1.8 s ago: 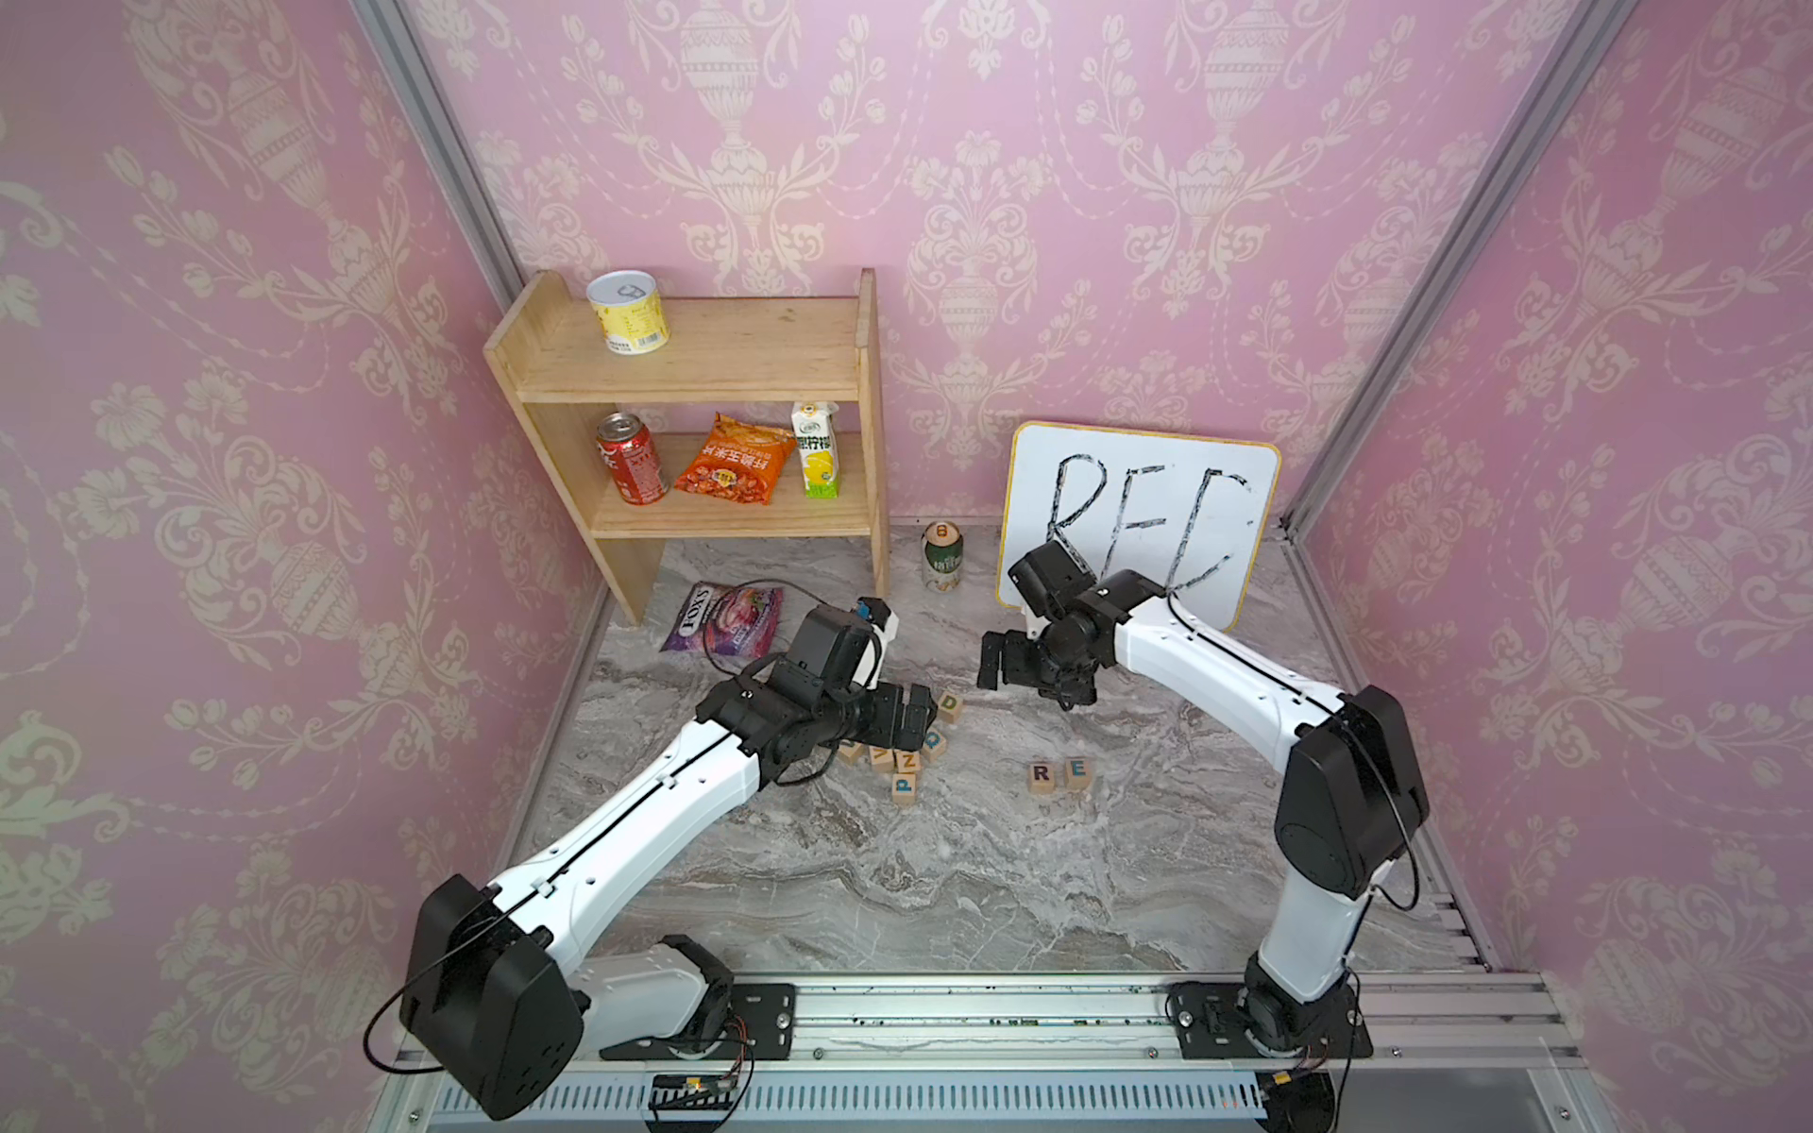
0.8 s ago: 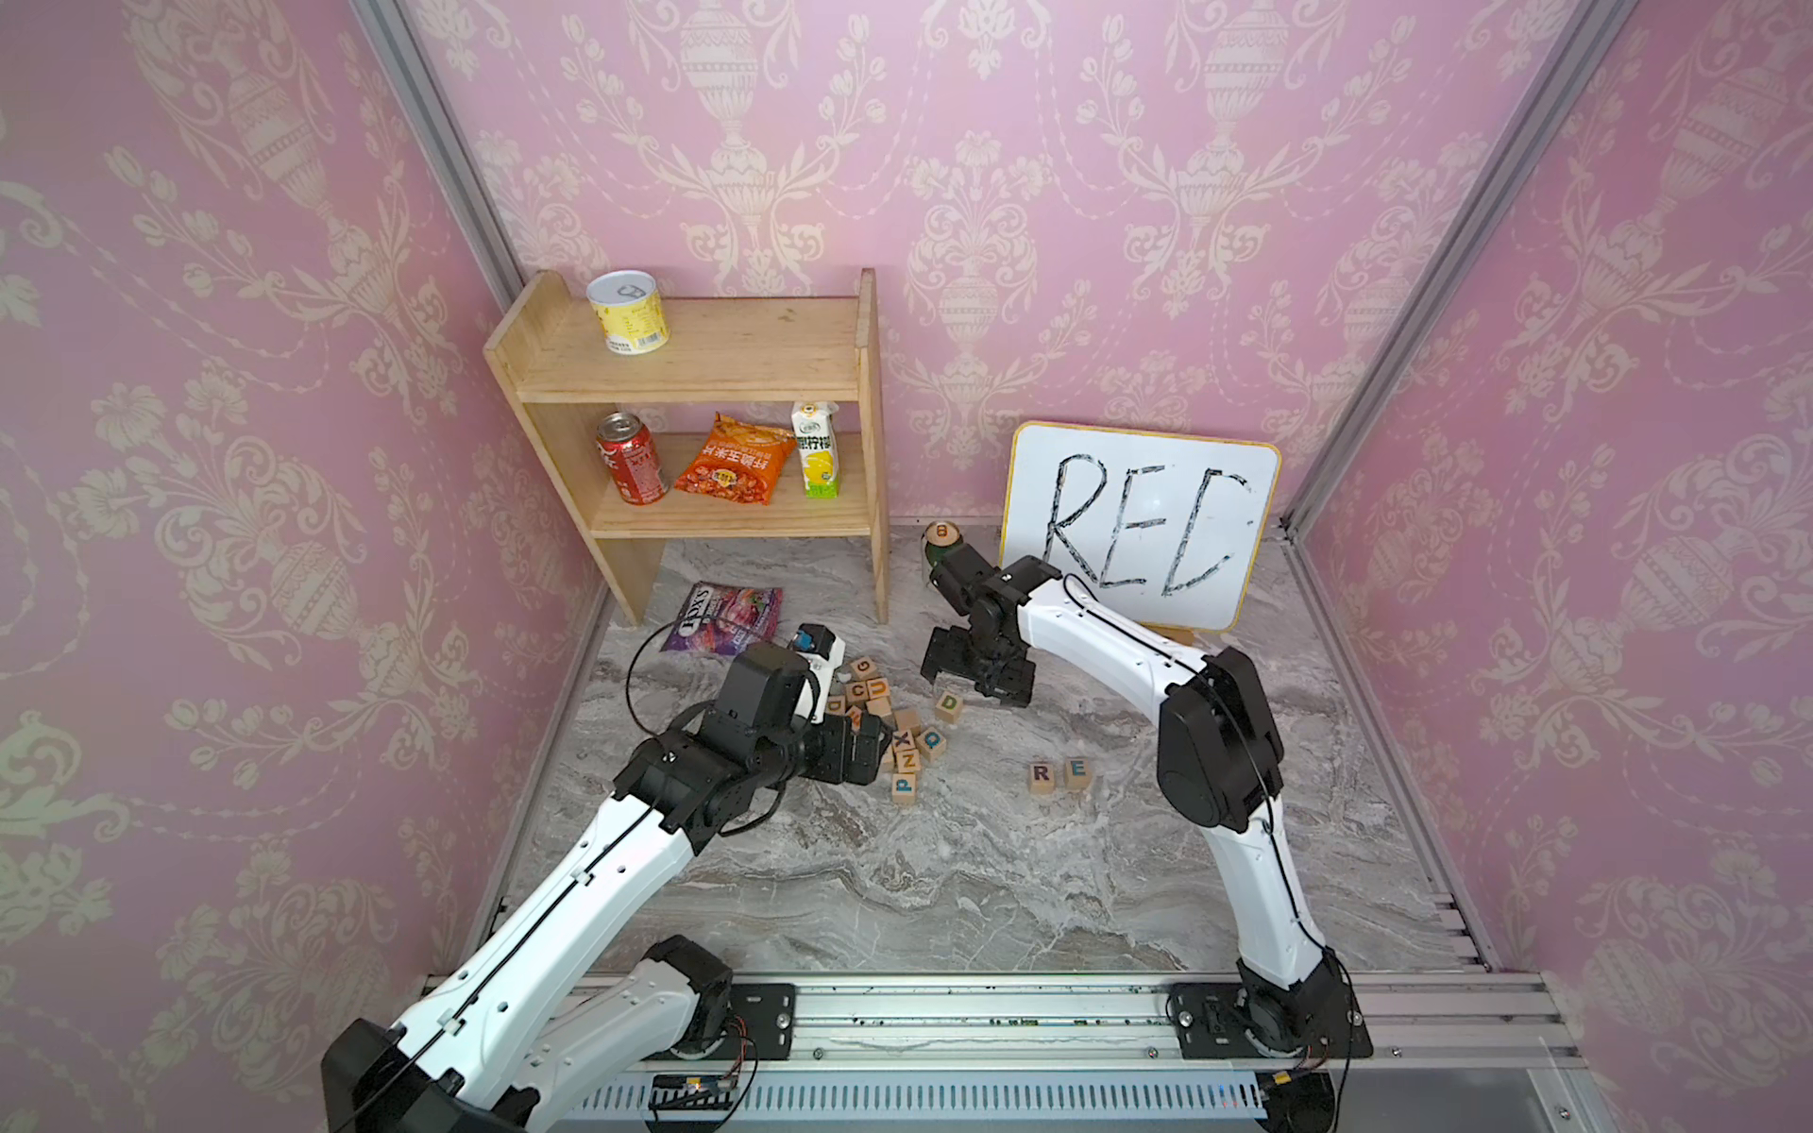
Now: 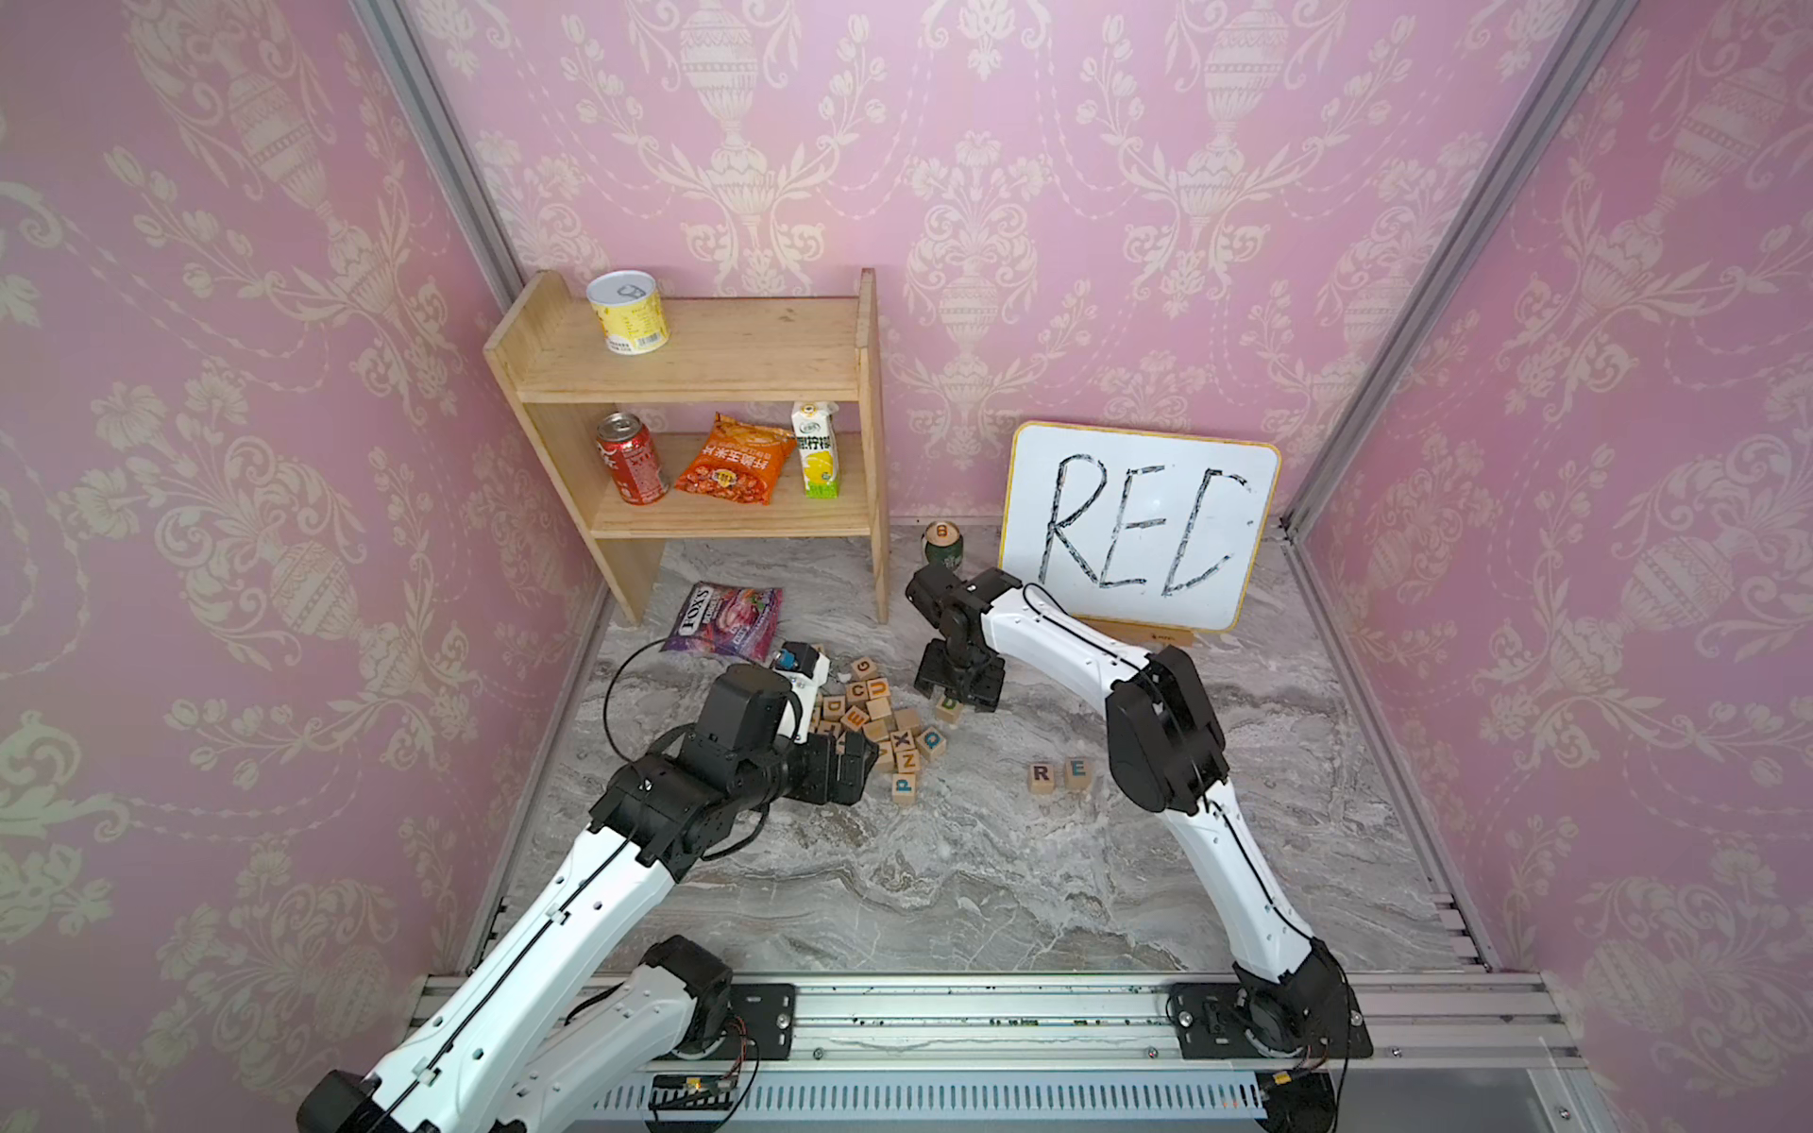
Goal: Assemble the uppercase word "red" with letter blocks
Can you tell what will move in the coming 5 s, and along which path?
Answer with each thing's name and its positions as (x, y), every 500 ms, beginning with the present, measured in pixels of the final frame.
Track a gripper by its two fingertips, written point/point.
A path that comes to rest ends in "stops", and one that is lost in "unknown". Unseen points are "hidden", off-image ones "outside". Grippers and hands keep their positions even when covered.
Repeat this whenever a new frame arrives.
wooden letter D block: (949, 705) (949, 705) (955, 711) (960, 714) (966, 702) (974, 708) (999, 723) (1014, 734) hidden hidden hidden
robot's left gripper: (805, 740)/(876, 753) (801, 746)/(873, 759) (807, 745)/(877, 757) (815, 744)/(884, 756) (825, 742)/(893, 754) (839, 743)/(905, 755) (853, 737)/(916, 746) (870, 732)/(932, 736) (911, 744)/(973, 752) (941, 749)/(1002, 760) (971, 751)/(1032, 763)
robot's right gripper: (931, 694)/(975, 707) (947, 701)/(968, 707) (946, 710)/(979, 716) (955, 715)/(974, 717) (955, 704)/(975, 705) (960, 707)/(981, 705) (977, 722)/(998, 718) (1007, 749)/(1027, 744) (1026, 763)/(1047, 757) (1058, 770)/(1080, 765) (1085, 779)/(1106, 775)

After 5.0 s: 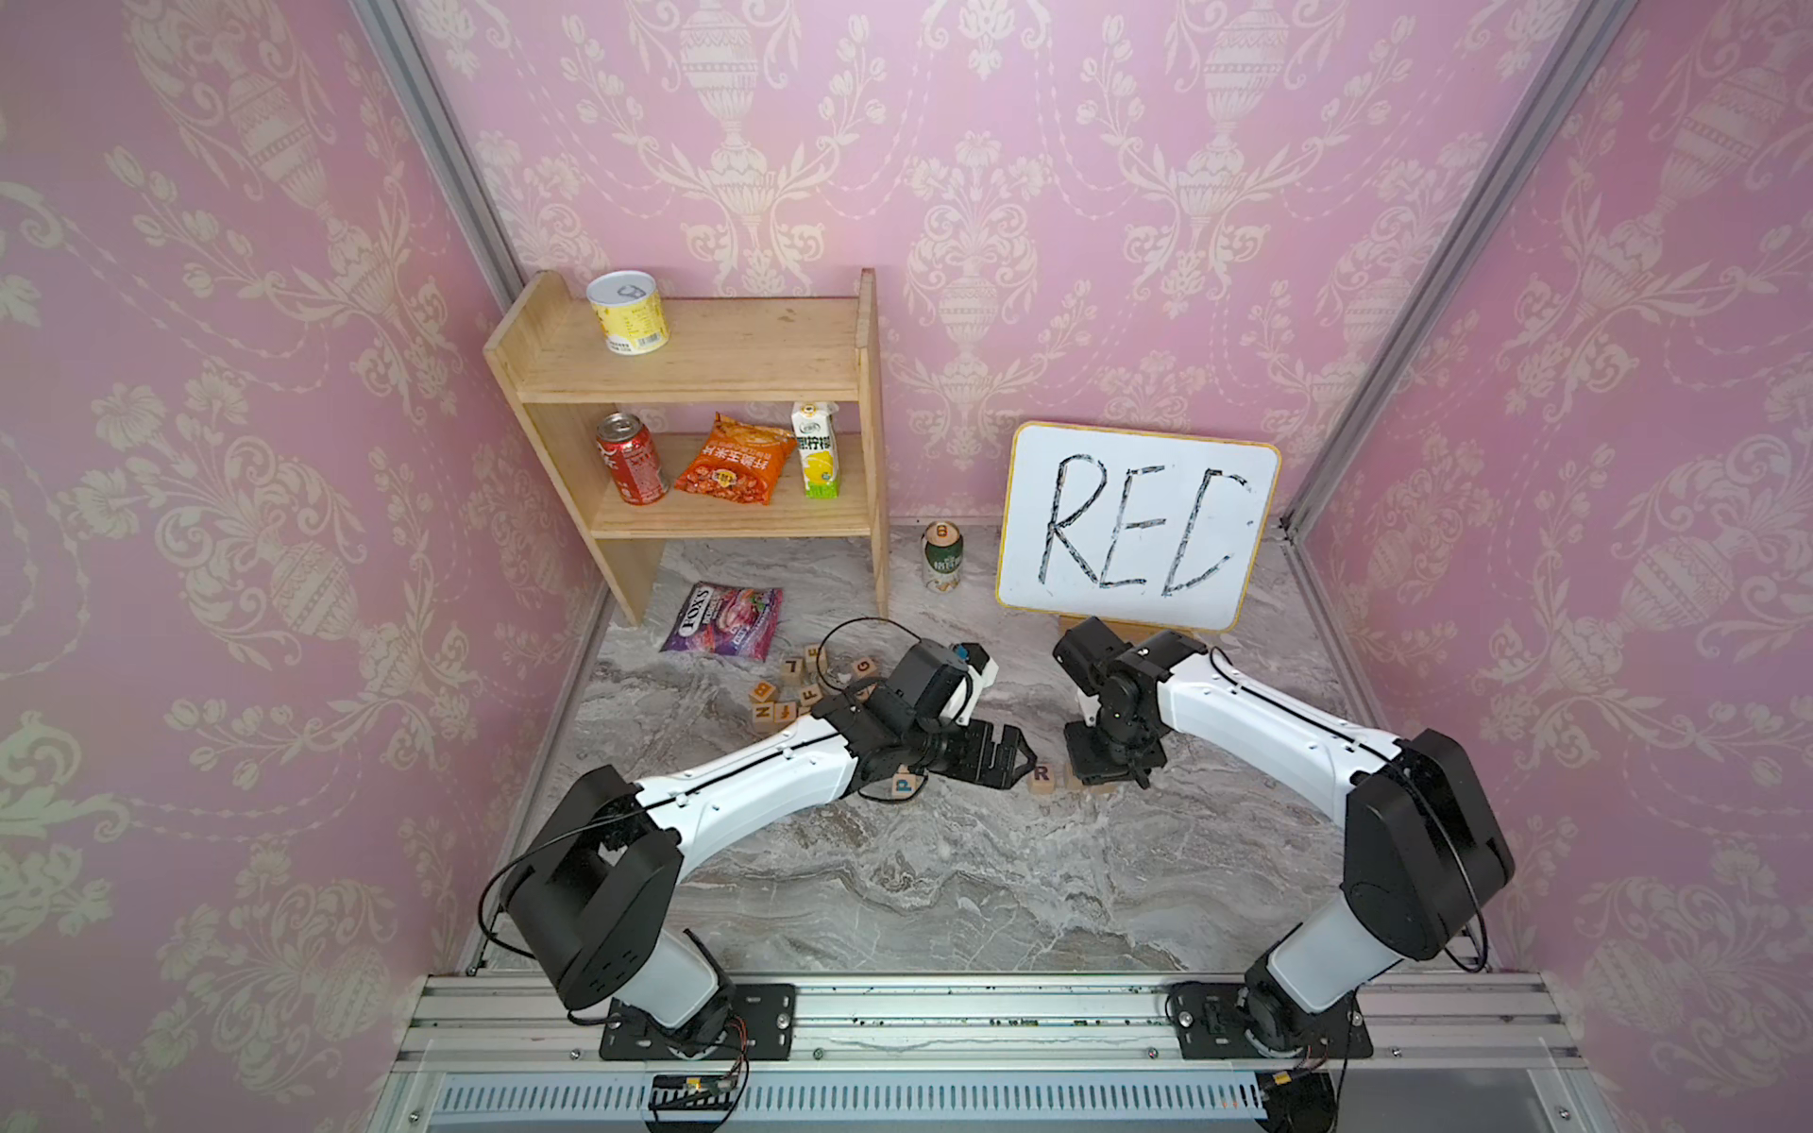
robot's left gripper: (973, 751)/(1034, 764) (990, 752)/(1051, 766) (996, 749)/(1057, 762) (997, 751)/(1057, 766) (997, 752)/(1057, 766) (995, 753)/(1056, 768) (938, 720)/(1000, 737) (791, 695)/(859, 699) (680, 709)/(748, 690) (675, 696)/(741, 679) (697, 683)/(763, 676)
robot's right gripper: (1086, 780)/(1108, 777) (1110, 785)/(1132, 783) (1112, 787)/(1133, 784) (1107, 778)/(1128, 776) (1100, 766)/(1128, 763) (1100, 752)/(1142, 748) (1095, 730)/(1168, 725) (1134, 708)/(1206, 711) (1153, 685)/(1221, 692) stops

